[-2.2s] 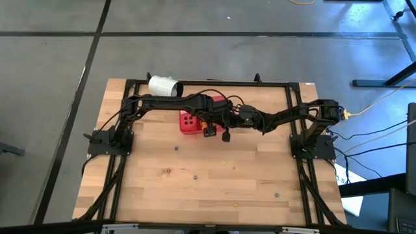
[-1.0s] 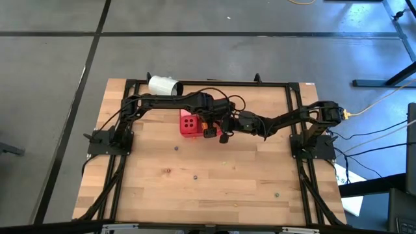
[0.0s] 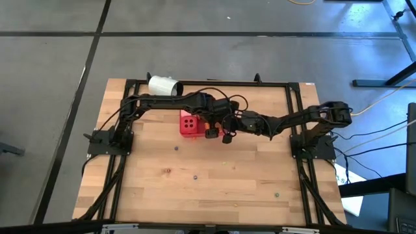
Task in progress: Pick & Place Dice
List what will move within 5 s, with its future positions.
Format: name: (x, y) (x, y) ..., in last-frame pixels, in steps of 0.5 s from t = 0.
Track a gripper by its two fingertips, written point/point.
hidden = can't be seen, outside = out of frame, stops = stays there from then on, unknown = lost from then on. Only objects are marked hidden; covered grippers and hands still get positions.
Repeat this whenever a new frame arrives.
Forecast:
large orange die: (211, 122) (209, 120) (208, 118) (207, 117) (207, 117) (206, 116) (205, 116) (205, 116) (203, 114) (190, 110) (198, 119)
robot's left gripper: (209, 115)/(210, 129) (213, 114)/(214, 129) (215, 113)/(216, 128) (214, 109)/(216, 124) (209, 108)/(211, 123) (206, 109)/(208, 123) (205, 107)/(208, 122) (204, 107)/(206, 122) (205, 105)/(208, 120) (188, 95)/(191, 113) (199, 112)/(201, 127)
robot's right gripper: (213, 117)/(213, 117) (213, 116)/(213, 116) (213, 117)/(214, 115) (214, 115)/(218, 106) (214, 119)/(218, 108) (216, 118)/(219, 109) (218, 119)/(220, 111) (222, 118)/(223, 115) (223, 118)/(224, 117) (223, 117)/(223, 116) (216, 120)/(216, 120)

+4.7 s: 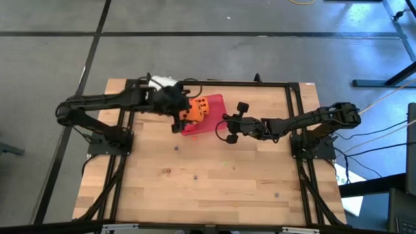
large orange die: (192, 114) (203, 123) (203, 121) stops
robot's left gripper: (189, 101)/(192, 118) (203, 115)/(204, 130) (205, 107)/(207, 123) (204, 110)/(207, 125) (204, 109)/(208, 124) (203, 110)/(206, 125) (205, 110)/(209, 125) (204, 110)/(208, 125) (204, 108)/(207, 123) (199, 102)/(207, 117) (195, 98)/(203, 113)
robot's right gripper: (223, 117)/(223, 116) (215, 117)/(215, 117) (214, 119)/(214, 119) (212, 120)/(212, 119) (208, 117)/(208, 117) (208, 118)/(208, 118) (205, 118)/(205, 118) stops

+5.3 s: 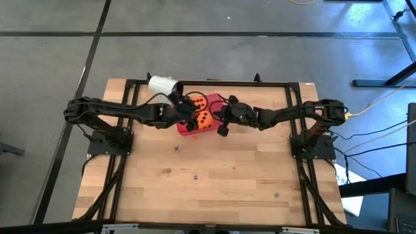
robot's left gripper: (191, 97)/(200, 112) (189, 97)/(200, 111) (189, 97)/(200, 111) (189, 97)/(200, 112) (188, 98)/(199, 112) (189, 98)/(199, 112) (190, 100)/(199, 115) (169, 99)/(181, 114) (181, 125)/(185, 142) (191, 133)/(193, 151) (191, 125)/(194, 142)
robot's right gripper: (213, 112)/(213, 112) (214, 116)/(214, 116) (217, 117)/(217, 117) (207, 119)/(207, 119) (209, 124)/(209, 123) (207, 122)/(207, 121) (210, 121)/(210, 121) (232, 118)/(232, 118) (245, 141)/(245, 141) (244, 140)/(244, 140) (244, 148)/(244, 144)

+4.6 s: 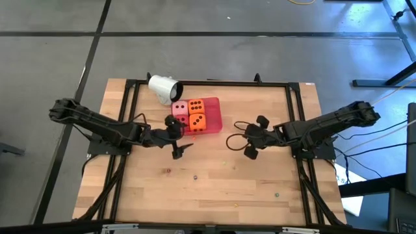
robot's left gripper: (190, 128)/(193, 146) (191, 125)/(194, 142) (197, 130)/(197, 140) (204, 117)/(204, 122) (204, 110)/(205, 115) (205, 113)/(206, 118) stops
robot's right gripper: (243, 137)/(243, 136) (247, 155)/(248, 149) (264, 184)/(267, 176) (276, 198)/(283, 193) (275, 200)/(282, 196) (275, 199)/(281, 196) (274, 198)/(279, 195) (274, 197)/(278, 195) (270, 195)/(273, 193) (242, 166)/(244, 164) (221, 123)/(223, 120)

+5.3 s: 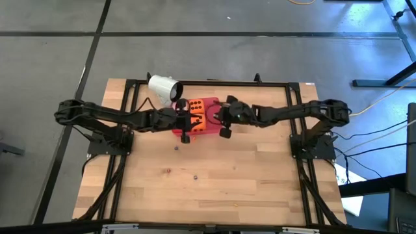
robot's right gripper: (214, 117)/(215, 114) (212, 115)/(213, 109) (211, 121)/(212, 112) (214, 135)/(217, 127) (221, 158)/(224, 151) (222, 166)/(225, 158) (222, 166)/(225, 160) (222, 165)/(224, 160) (222, 164)/(224, 160) (223, 163)/(224, 160) (220, 158)/(222, 155)

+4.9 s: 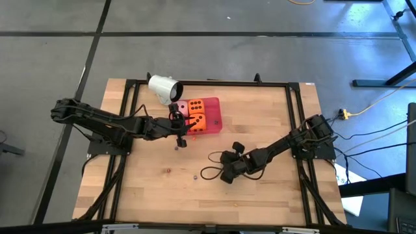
robot's left gripper: (195, 118)/(196, 122) (195, 118)/(196, 122) (195, 118)/(196, 122) (195, 118)/(196, 122) (195, 118)/(196, 122) (195, 121)/(196, 126) (187, 132)/(188, 137) (174, 144)/(176, 148) (171, 145)/(173, 149) (174, 145)/(177, 152) (176, 147)/(178, 153)
robot's right gripper: (222, 161)/(223, 159) (207, 140)/(208, 137) (208, 117)/(209, 114) (208, 114)/(211, 109) (208, 116)/(212, 107) (221, 116)/(225, 106) (233, 129)/(234, 118) (233, 128)/(234, 117) stops

